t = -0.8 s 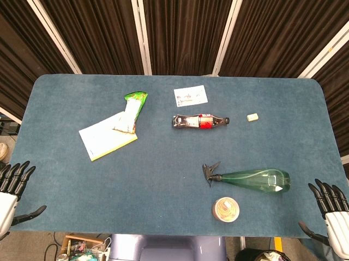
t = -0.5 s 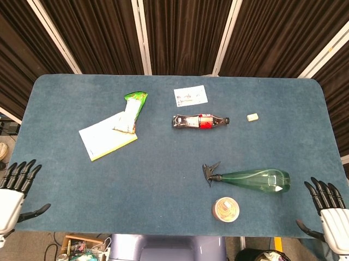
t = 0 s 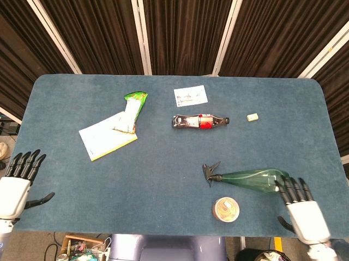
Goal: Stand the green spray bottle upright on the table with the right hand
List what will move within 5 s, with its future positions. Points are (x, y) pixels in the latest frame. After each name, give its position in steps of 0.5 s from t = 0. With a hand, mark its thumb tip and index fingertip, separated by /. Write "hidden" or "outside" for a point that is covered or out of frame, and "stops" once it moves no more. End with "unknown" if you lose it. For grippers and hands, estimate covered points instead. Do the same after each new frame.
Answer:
green spray bottle: (253, 179) (253, 179) (253, 178) (256, 177) (251, 173) (234, 175) (208, 188) (202, 176) (199, 163) (198, 167) (200, 171)
left robot hand: (54, 194)/(46, 155) (57, 191)/(50, 153) (59, 189)/(53, 151) (60, 187)/(54, 150) (59, 188)/(52, 150) (57, 188)/(50, 151) (56, 189)/(48, 151) (56, 188)/(48, 150) (56, 188)/(49, 150) (58, 189)/(51, 152) (60, 191)/(54, 153)
right robot hand: (278, 217)/(275, 181) (251, 200)/(247, 173) (230, 185)/(226, 165) (235, 184)/(233, 157) (234, 185)/(230, 170) (222, 189)/(218, 173) (203, 199)/(195, 181) (197, 191)/(187, 163) (194, 175)/(191, 153) (194, 178)/(193, 158) (196, 182)/(195, 163)

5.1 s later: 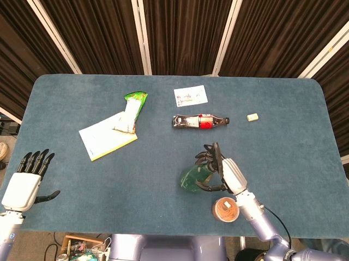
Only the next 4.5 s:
green spray bottle: (200, 172) (198, 176) (197, 181) (199, 186) (199, 186) (196, 185) (194, 181) (191, 178) stops
left robot hand: (60, 191)/(54, 153) (59, 191)/(53, 154) (59, 192)/(52, 154) (57, 191)/(50, 153) (57, 191)/(50, 153) (57, 190)/(50, 153) (57, 190)/(50, 152) (56, 190)/(49, 152) (55, 190)/(47, 152) (53, 189)/(45, 151)
right robot hand: (196, 183)/(195, 164) (194, 187)/(193, 167) (193, 192)/(191, 168) (192, 198)/(190, 156) (192, 198)/(188, 156) (191, 197)/(186, 156) (193, 193)/(187, 152) (204, 190)/(200, 148) (231, 184)/(228, 144) (260, 179)/(258, 140)

